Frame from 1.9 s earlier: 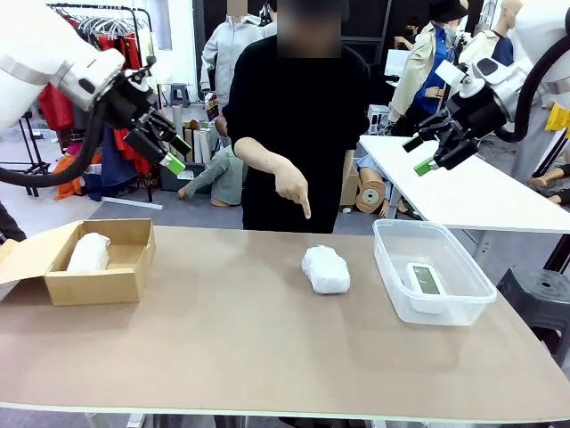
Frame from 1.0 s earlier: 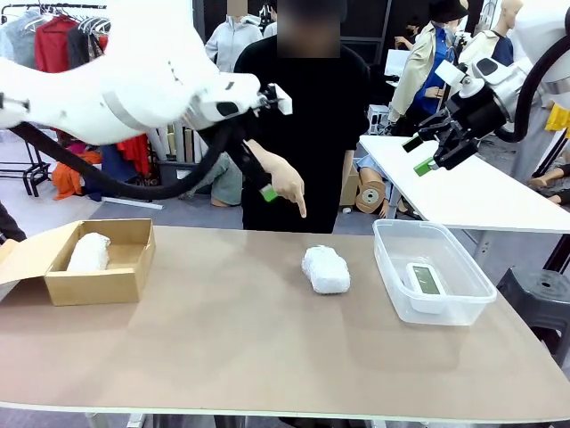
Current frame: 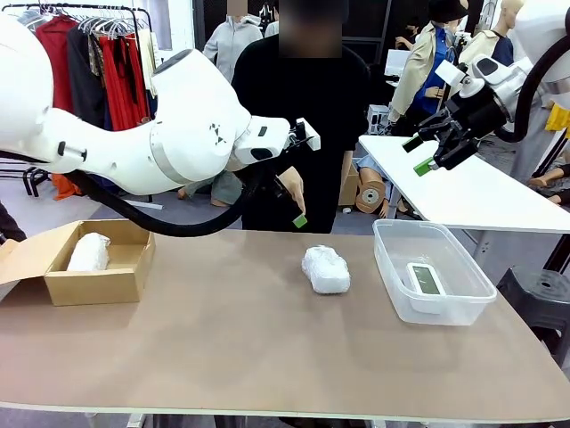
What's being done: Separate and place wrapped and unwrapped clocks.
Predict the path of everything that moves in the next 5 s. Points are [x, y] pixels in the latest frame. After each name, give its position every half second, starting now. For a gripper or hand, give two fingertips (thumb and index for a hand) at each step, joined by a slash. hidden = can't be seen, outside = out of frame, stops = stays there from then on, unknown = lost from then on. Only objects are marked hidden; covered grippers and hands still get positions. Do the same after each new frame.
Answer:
robot's left gripper: [303, 221]/[286, 199] [301, 223]/[279, 203] [319, 231]/[287, 217] [345, 232]/[311, 221] [349, 232]/[315, 222] [342, 238]/[306, 233] [342, 244]/[308, 243] [348, 250]/[315, 250] [349, 257]/[316, 258] [348, 261]/[315, 261] [344, 264]/[311, 264]

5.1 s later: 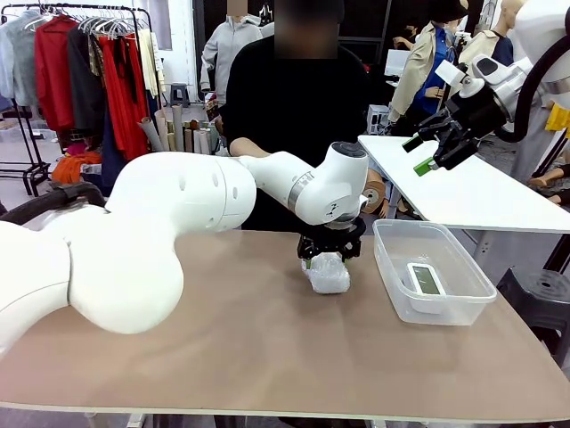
bubble-wrapped clock: [326, 269] [325, 270] [322, 268] [319, 244] [314, 212] [310, 186] [304, 166] [299, 147] [299, 147] [293, 141] [277, 124]
human hand: outside outside outside [274, 190]/[271, 197] [253, 203]/[250, 209] outside outside outside outside outside outside
robot's left gripper: [343, 266]/[311, 266] [341, 269]/[313, 269] [339, 267]/[312, 267] [330, 247]/[302, 245] [335, 211]/[306, 208] [328, 178]/[297, 174] [319, 148]/[287, 144] [318, 147]/[286, 144] [318, 148]/[286, 144] [318, 148]/[286, 144] [312, 137]/[280, 132]

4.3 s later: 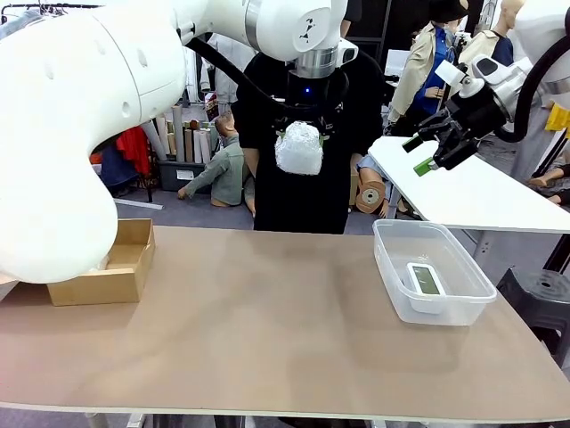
bubble-wrapped clock: [299, 147] [284, 131] [268, 114] [252, 98] [212, 117] [173, 136] [159, 148] [146, 161] [134, 174] [129, 189] [123, 204]
robot's left gripper: [318, 148]/[286, 144] [318, 148]/[286, 144] [298, 108]/[266, 101] [273, 100]/[242, 94] [234, 122]/[205, 112] [191, 140]/[159, 131] [160, 157]/[124, 149] [158, 170]/[122, 166] [157, 172]/[121, 167] [150, 180]/[115, 176] [141, 201]/[107, 201]

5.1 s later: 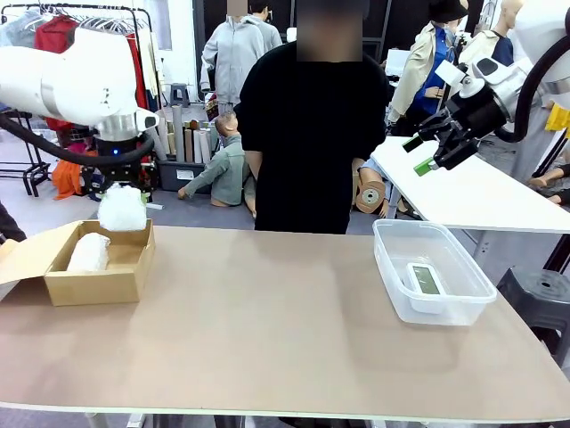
bubble-wrapped clock: [122, 207] [120, 217] [119, 227] [118, 235] [121, 235] [122, 237] [119, 246] [115, 254] [116, 259] stops
robot's left gripper: [142, 206]/[108, 206] [148, 219]/[116, 222] [136, 227]/[104, 229] [135, 231]/[103, 234] [141, 230]/[111, 230] [140, 234]/[111, 233] [137, 243]/[108, 243] [135, 253]/[105, 252] [136, 260]/[107, 260] [135, 258]/[106, 258] [139, 251]/[103, 251]

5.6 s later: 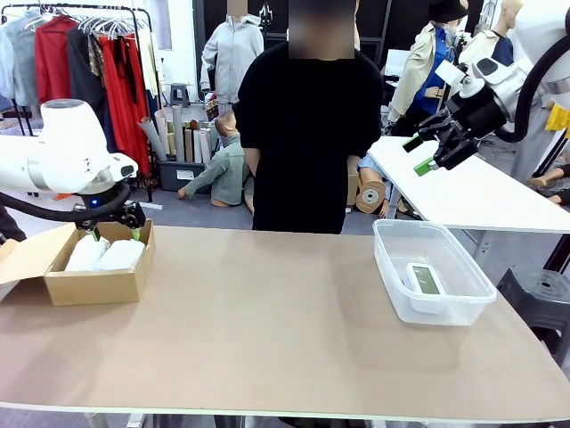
robot's left gripper: [135, 239]/[99, 239] [134, 237]/[98, 238] [134, 237]/[98, 238] [137, 230]/[102, 229] [151, 197]/[121, 197] [163, 169]/[149, 167] [164, 153]/[163, 148] [164, 153]/[162, 148] [161, 162]/[170, 149] [158, 166]/[172, 149] [158, 161]/[169, 143]

